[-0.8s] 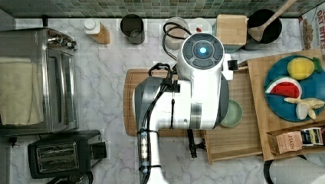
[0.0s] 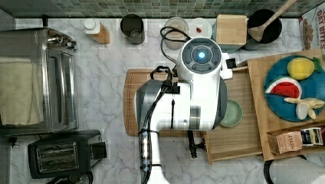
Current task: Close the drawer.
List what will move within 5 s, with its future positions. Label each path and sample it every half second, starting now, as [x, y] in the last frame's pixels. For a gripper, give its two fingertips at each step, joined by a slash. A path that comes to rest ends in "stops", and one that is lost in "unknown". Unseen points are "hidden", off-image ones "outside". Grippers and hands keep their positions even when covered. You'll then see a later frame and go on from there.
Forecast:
wooden drawer with black handle: [227, 115] [227, 115] [227, 115] [227, 115] [227, 115] [227, 115] [227, 115] [229, 114] [241, 113] [260, 110] [276, 107]
small green bowl: [229, 113] [229, 113] [229, 113] [229, 113] [229, 113] [229, 113] [229, 113] [230, 113] [241, 111] hidden hidden
gripper: [193, 85]/[189, 82] [179, 87]/[175, 86] [166, 94]/[162, 94] [161, 102]/[156, 103] [165, 108]/[161, 109] [166, 111]/[163, 112] [175, 117]/[171, 119] [182, 115]/[179, 116] [194, 114]/[191, 116] [214, 110]/[211, 112] [234, 105]/[230, 107]

